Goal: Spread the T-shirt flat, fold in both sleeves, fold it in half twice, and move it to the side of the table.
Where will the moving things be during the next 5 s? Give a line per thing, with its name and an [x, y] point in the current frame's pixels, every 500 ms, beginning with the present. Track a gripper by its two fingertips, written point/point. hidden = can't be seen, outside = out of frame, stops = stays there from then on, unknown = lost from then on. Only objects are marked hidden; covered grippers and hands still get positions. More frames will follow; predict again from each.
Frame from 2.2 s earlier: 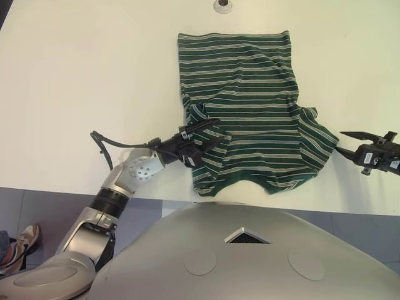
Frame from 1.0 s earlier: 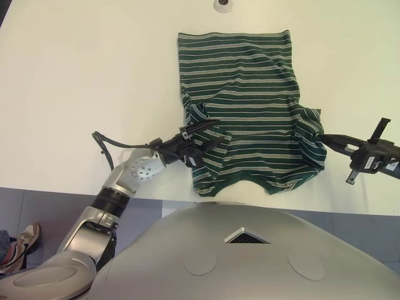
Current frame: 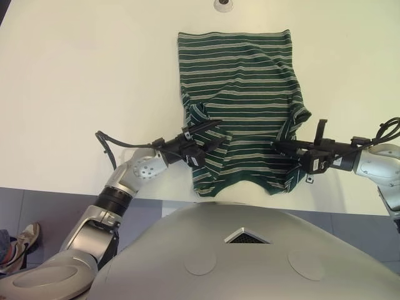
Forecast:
left gripper: [222, 121]/[226, 137] [222, 121]/[226, 137] [222, 121]/[226, 137] [209, 133]/[212, 150] [196, 145]/[198, 162] [193, 153]/[194, 170] [197, 156]/[197, 173] [200, 159]/[199, 176] [203, 162]/[202, 179] [207, 162]/[205, 178] [211, 162]/[208, 177]
right gripper: [273, 142]/[272, 146] [263, 132]/[262, 145] [248, 131]/[247, 166] [272, 139]/[270, 175] [296, 147]/[293, 184] [302, 156]/[299, 189] [295, 166]/[293, 182] [292, 169]/[291, 175] [291, 169]/[291, 172] [286, 166]/[286, 170] [282, 164]/[282, 167]

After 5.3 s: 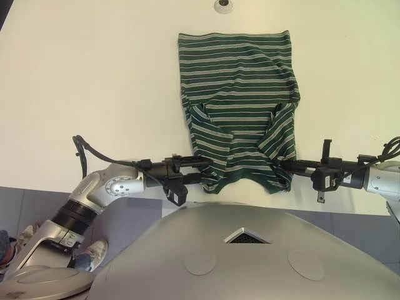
green striped T-shirt: [238, 110] [238, 109] [237, 108] [233, 113] [229, 100] [227, 85] [227, 77] [226, 70] [225, 74] [224, 81] [223, 88]
left gripper: [213, 161]/[209, 176] [204, 164]/[202, 168] [185, 153]/[183, 157] [174, 154]/[172, 159] [168, 122]/[168, 126] [163, 86]/[167, 88] [159, 65]/[167, 65] [155, 44]/[168, 42] [148, 33]/[167, 34] [141, 24]/[167, 30] [133, 15]/[166, 26]
right gripper: [279, 163]/[279, 166] [282, 163]/[282, 166] [302, 157]/[302, 160] [314, 155]/[314, 159] [313, 127]/[313, 130] [309, 91]/[305, 95] [308, 62]/[298, 67] [306, 34]/[291, 40] [296, 57]/[284, 75] [284, 94]/[277, 126] [272, 131]/[270, 177]

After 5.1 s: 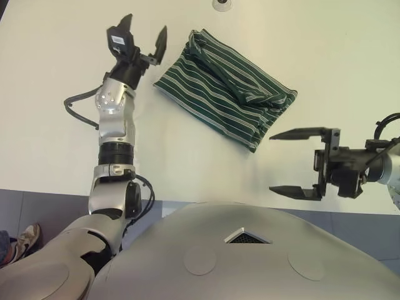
green striped T-shirt: [223, 89] [222, 88] [219, 82] [219, 82] [220, 82] [221, 82] [221, 107] [221, 126] stops
left gripper: [132, 14]/[166, 26] [206, 87]/[210, 117] [200, 76]/[205, 106] [201, 77]/[206, 106] [200, 77]/[205, 107] [200, 77]/[205, 107] [167, 66]/[183, 99] [157, 86]/[173, 122] [174, 124]/[179, 162] [164, 114]/[173, 151] [167, 141]/[168, 174]
right gripper: [269, 138]/[269, 187] [288, 55]/[259, 103] [265, 56]/[241, 98] [260, 63]/[243, 99] [279, 52]/[256, 85] [299, 41]/[270, 72] [279, 88]/[264, 124] [266, 130]/[262, 170] [266, 143]/[264, 182] [246, 157]/[248, 193] [248, 167]/[249, 186]

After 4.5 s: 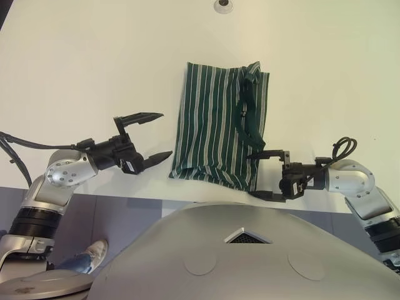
green striped T-shirt: [221, 126] [221, 125] [221, 124] [221, 124] [223, 122] [221, 129] [221, 126] [222, 114] [219, 110] [217, 106] [216, 100]
left gripper: [164, 114]/[173, 151] [167, 141]/[168, 174] [181, 152]/[179, 179] [181, 166]/[178, 177] [177, 167]/[176, 173] [174, 159]/[172, 165] [174, 131]/[173, 136] [177, 94]/[178, 99] [175, 92]/[175, 97] [172, 89]/[172, 94] [162, 74]/[164, 77]
right gripper: [246, 157]/[248, 193] [248, 167]/[249, 186] [247, 172]/[250, 178] [247, 172]/[250, 178] [253, 169]/[257, 176] [262, 166]/[265, 174] [266, 140]/[267, 147] [264, 100]/[263, 107] [262, 94]/[261, 102] [260, 89]/[259, 96] [270, 64]/[259, 74]

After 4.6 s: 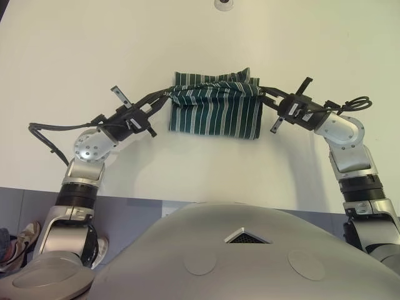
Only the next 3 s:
green striped T-shirt: [216, 105] [216, 98] [216, 92] [216, 85] [216, 85] [293, 65] [339, 54]
left gripper: [172, 88]/[172, 93] [159, 70]/[162, 73] [146, 52]/[152, 52] [133, 34]/[143, 31] stops
right gripper: [260, 88]/[258, 95] [273, 58]/[259, 69] [285, 29]/[259, 43] [298, 0]/[260, 17] [229, 26]/[205, 68] [307, 44]/[286, 66] [353, 55]/[335, 64]

